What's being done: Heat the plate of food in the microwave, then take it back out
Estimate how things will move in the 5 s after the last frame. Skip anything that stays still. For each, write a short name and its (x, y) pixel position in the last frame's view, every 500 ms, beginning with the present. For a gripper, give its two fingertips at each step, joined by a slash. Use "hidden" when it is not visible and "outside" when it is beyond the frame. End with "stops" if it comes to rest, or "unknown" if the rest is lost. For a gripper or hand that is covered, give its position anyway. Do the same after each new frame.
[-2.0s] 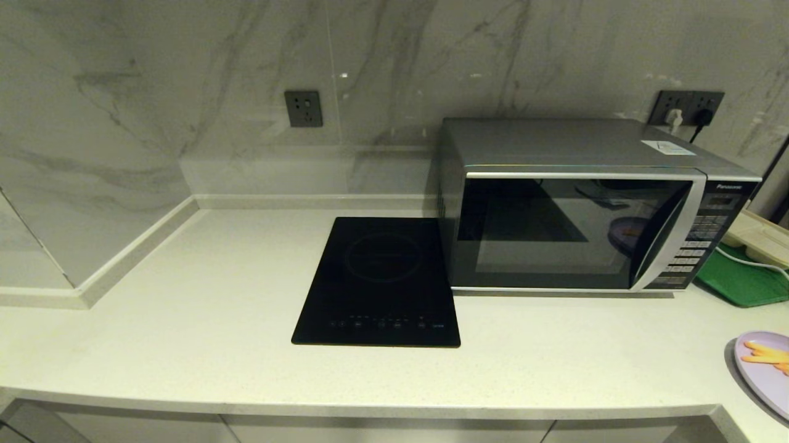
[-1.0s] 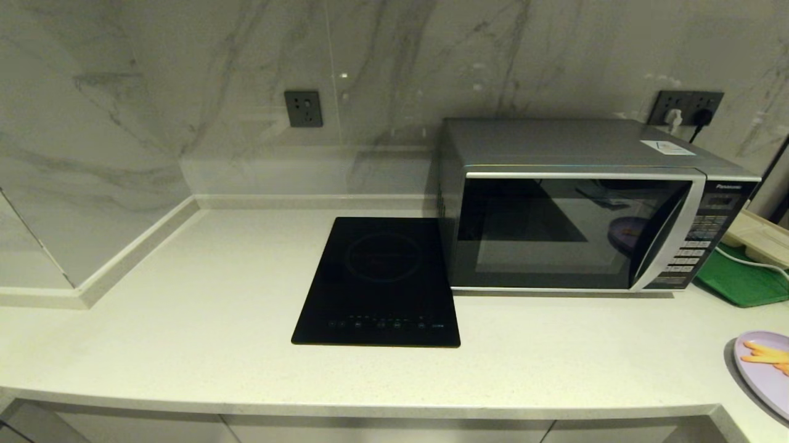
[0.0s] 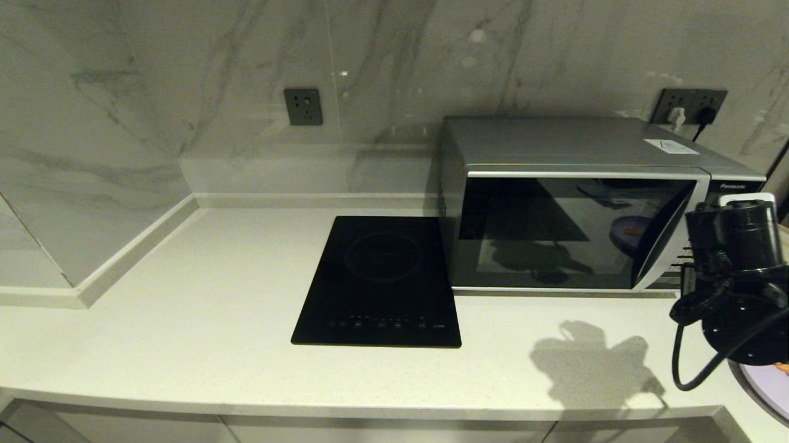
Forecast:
robot's right gripper: (721, 265)/(723, 265) (647, 265)/(682, 267) (652, 250)/(707, 255) (647, 248)/(708, 254) (640, 235)/(702, 241) (648, 233)/(711, 241) (658, 235)/(722, 245) (662, 238)/(726, 251) (670, 253)/(738, 270) (643, 256)/(712, 270) (613, 243)/(655, 247)

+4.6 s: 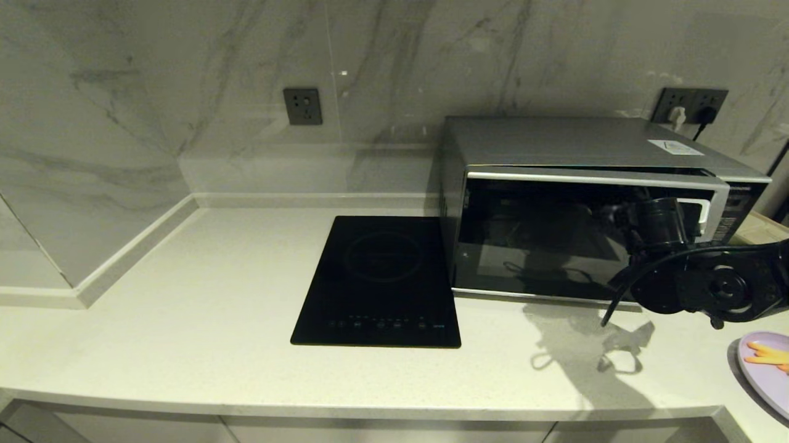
microwave door: (574, 237) (574, 237) (574, 237) (574, 237) (574, 237) (574, 237) (574, 237) (575, 238) (583, 251) (576, 289) (568, 327)
robot's right gripper: (634, 254)/(701, 267) (623, 231)/(658, 234) (689, 146)/(691, 147) (638, 133)/(640, 134) (641, 132)/(643, 133) (662, 137)/(664, 137) (649, 153)/(651, 153) (641, 167)/(643, 167) (653, 185)/(655, 185) (680, 236)/(682, 236) (691, 289)/(692, 289)

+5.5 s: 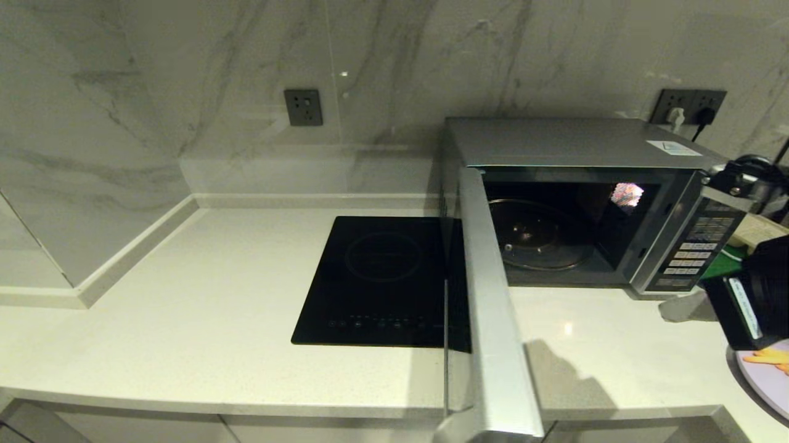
microwave door: (486, 332) (531, 335) (520, 334) (506, 334) (494, 333) stops
robot's right gripper: (649, 304)/(651, 303) (546, 261)/(547, 260) (510, 277)/(512, 276) (499, 285)/(501, 285) (496, 290)/(497, 289) (502, 293)/(504, 292) (611, 317)/(613, 317) outside outside outside outside

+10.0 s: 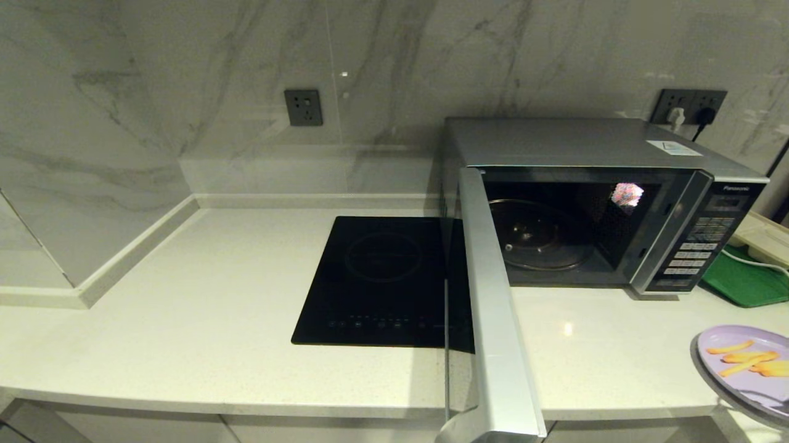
purple plate of fries: (763, 370) (736, 348) (689, 330) (632, 314) (584, 289) (553, 265) (539, 251) (533, 242) (530, 233) stops
robot's right gripper: outside outside (739, 355)/(741, 356) (688, 337)/(689, 339) (625, 311)/(626, 312) (590, 286)/(591, 287) (572, 272)/(573, 273) (561, 260)/(562, 261) (552, 253)/(553, 254) stops

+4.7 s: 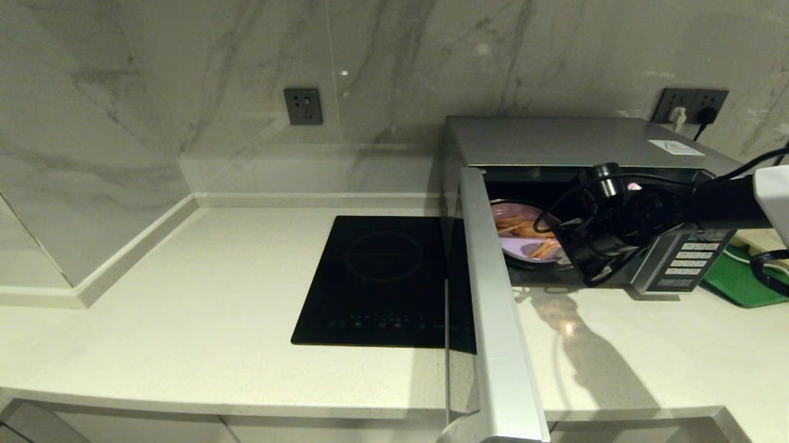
robot's right gripper: (551, 252)/(552, 253) (557, 250)/(559, 254) (553, 236)/(568, 263) (552, 233)/(576, 269) (559, 242)/(586, 282) (578, 242)/(601, 270) (645, 256)/(647, 257) (730, 213)/(733, 213) (674, 205)/(677, 204) (578, 219)/(580, 219) (454, 210)/(456, 211)

